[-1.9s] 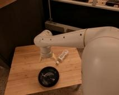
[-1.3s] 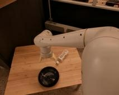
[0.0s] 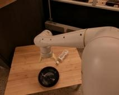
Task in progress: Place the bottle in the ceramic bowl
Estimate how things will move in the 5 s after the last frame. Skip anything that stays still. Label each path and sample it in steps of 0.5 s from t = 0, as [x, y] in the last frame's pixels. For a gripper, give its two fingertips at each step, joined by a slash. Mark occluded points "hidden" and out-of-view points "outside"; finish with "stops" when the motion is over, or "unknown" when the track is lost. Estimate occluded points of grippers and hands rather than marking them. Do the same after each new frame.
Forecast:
robot's right gripper: [41, 61]/[55, 60] [41, 61]/[55, 60] [41, 61]/[55, 60] [43, 58]/[56, 57] [45, 55]/[58, 55] [50, 54]/[62, 55] [53, 53]/[65, 55] [54, 54]/[65, 57] [55, 55]/[65, 58] stops

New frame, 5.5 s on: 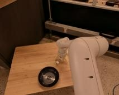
clear plastic bottle with white cap: [62, 57] [62, 57] [61, 57] [59, 55] [55, 56] [53, 59] [52, 61] [51, 63] [50, 63] [49, 66] [49, 70]
robot's right gripper: [56, 58]/[66, 61] [58, 60]/[64, 61] [60, 60]/[61, 61] [58, 59]/[59, 59] [54, 59]/[55, 59] [53, 64]/[53, 64] [52, 67]/[53, 66] [52, 68]/[52, 68] [51, 68]/[52, 68] [50, 71]/[51, 70] [51, 75]/[52, 74]

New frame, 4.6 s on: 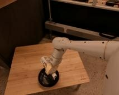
clear plastic bottle with white cap: [49, 67] [49, 71] [48, 74] [48, 75] [48, 76] [48, 77] [49, 76] [50, 75] [48, 78] stops
robot's right gripper: [50, 71]/[51, 71] [51, 75]/[52, 75] [51, 78]/[52, 77] [52, 79]/[52, 78] [51, 80]/[52, 79] [50, 83]/[54, 80] [47, 83]/[57, 76] [47, 82]/[58, 75] stops

